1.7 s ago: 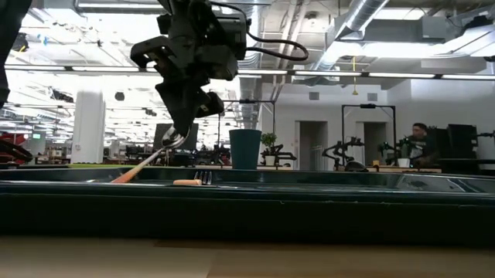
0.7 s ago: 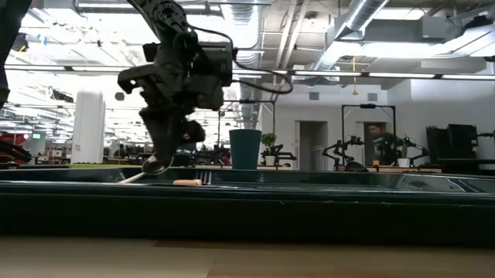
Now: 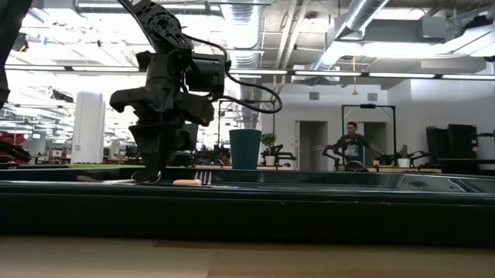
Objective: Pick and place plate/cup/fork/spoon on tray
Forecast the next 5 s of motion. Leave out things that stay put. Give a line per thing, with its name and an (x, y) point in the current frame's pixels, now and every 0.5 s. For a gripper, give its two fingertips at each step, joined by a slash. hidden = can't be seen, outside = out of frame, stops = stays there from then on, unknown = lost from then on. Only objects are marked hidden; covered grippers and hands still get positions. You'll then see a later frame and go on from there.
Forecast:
spoon with orange handle: (133, 178) (140, 177) (144, 177) (145, 176) (144, 176) (142, 176) stops
fork with orange handle: (193, 180) (193, 180) (193, 180) (193, 180) (191, 180) (186, 180) (181, 180) (179, 180) (179, 180) (172, 180) (161, 180)
robot's left gripper: (156, 180)/(154, 179) (158, 181)/(152, 178) (166, 161)/(162, 156) (233, 106)/(233, 97) (244, 118)/(246, 116) (240, 142)/(240, 142) (238, 143)/(238, 143) (233, 149)/(233, 149) (200, 176)/(200, 176) (187, 181)/(187, 181) (179, 184)/(179, 184)
robot's right gripper: outside outside outside outside outside (378, 122)/(377, 121) (399, 196)/(398, 196) (394, 199)/(392, 198) stops

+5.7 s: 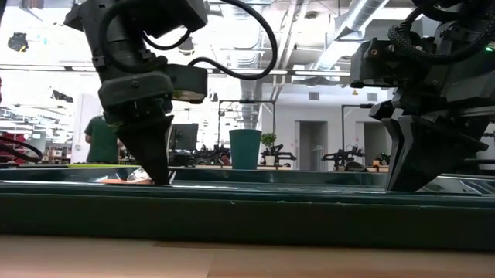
robot's left gripper: (165, 187)/(165, 187) (179, 182)/(179, 182) (268, 72)/(268, 72) (173, 79)/(179, 83) (129, 116)/(148, 109) (116, 151)/(133, 137) (119, 158)/(134, 143) (117, 170)/(129, 160) (133, 142)/(142, 133) (168, 60)/(175, 53) (147, 102)/(158, 103)
robot's right gripper: (394, 200)/(392, 199) (392, 200)/(390, 199) (385, 162)/(382, 161) (392, 30)/(382, 47) outside/(405, 17) (426, 6)/(403, 34) (419, 6)/(398, 32) (412, 8)/(393, 32) (409, 11)/(391, 33) (390, 26)/(377, 44) (355, 54)/(350, 65)

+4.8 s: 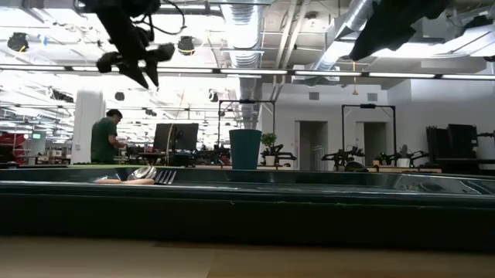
robot's left gripper: (150, 87)/(158, 86) (131, 131)/(142, 134) (130, 146)/(139, 148) (132, 150)/(141, 151) (141, 154)/(151, 155) (134, 157)/(147, 157) (184, 154)/(194, 148) (155, 171)/(169, 167) (163, 150)/(175, 148) (156, 150)/(167, 153) (145, 171)/(154, 179)
robot's right gripper: (362, 43)/(356, 57) (351, 68)/(348, 76) (354, 73)/(351, 80) (357, 77)/(354, 83) (350, 79)/(348, 85) (352, 84)/(350, 89) (345, 79)/(344, 85) (334, 87)/(334, 91) (336, 84)/(336, 89) (340, 80)/(339, 86) (342, 79)/(340, 85)

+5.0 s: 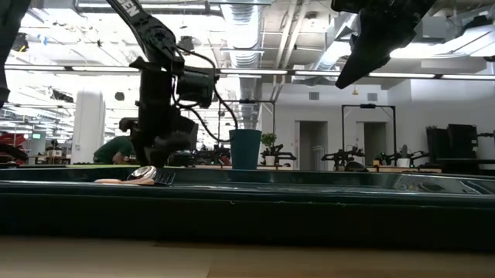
lime green plate: (112, 167) (107, 164) (119, 160) (132, 136) (159, 95) (241, 53) (268, 59) (284, 95) (289, 126) (288, 142) (299, 141)
robot's left gripper: (145, 171)/(154, 179) (141, 172)/(141, 173) (150, 161)/(150, 161) (163, 114)/(163, 114) (185, 58)/(185, 58) outside (264, 10)/(264, 10) (262, 54)/(262, 54) (248, 108)/(248, 108) (260, 119)/(260, 119) (268, 121)/(268, 121)
robot's right gripper: (342, 79)/(340, 85) (342, 79)/(340, 85) (342, 79)/(340, 85) (351, 75)/(347, 81) (431, 57)/(416, 70) outside outside outside outside outside outside

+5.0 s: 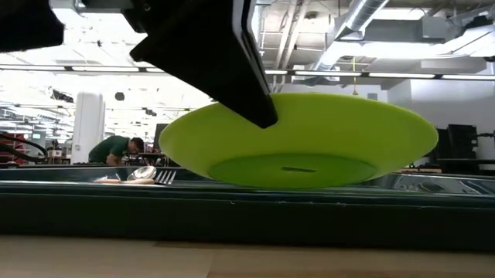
lime green plate: (299, 141) (301, 166) (306, 176) (310, 181) stops
teal cup: hidden hidden hidden hidden (245, 150) (245, 150) (245, 150) (245, 150) (246, 150) (247, 151) (280, 125)
robot's left gripper: (268, 121)/(268, 121) (257, 171)/(257, 172) (267, 170)/(259, 187) (280, 156)/(274, 175) (264, 10)/(262, 10) (242, 32)/(249, 33) (235, 79)/(247, 78) (235, 129)/(246, 130) (235, 137)/(244, 138) (238, 139)/(239, 139) (277, 97)/(277, 97)

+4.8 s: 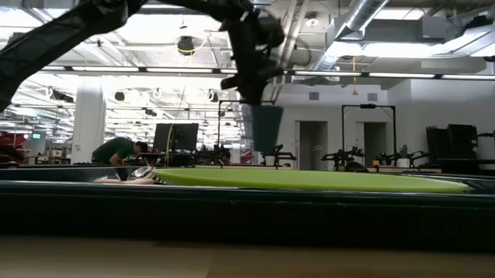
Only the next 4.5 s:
teal cup: (266, 128) (300, 120) (334, 111) (345, 130) (346, 139) (342, 143) (341, 145) (341, 147) (343, 146) (345, 146)
robot's left gripper: (256, 114)/(256, 114) (315, 72)/(315, 72) (331, 78)/(331, 78) (329, 117)/(329, 117) (333, 119)/(333, 119) (329, 121)/(329, 121) (324, 126)/(324, 126) (326, 134)/(326, 133) (328, 130)/(338, 127) (333, 73)/(346, 53)

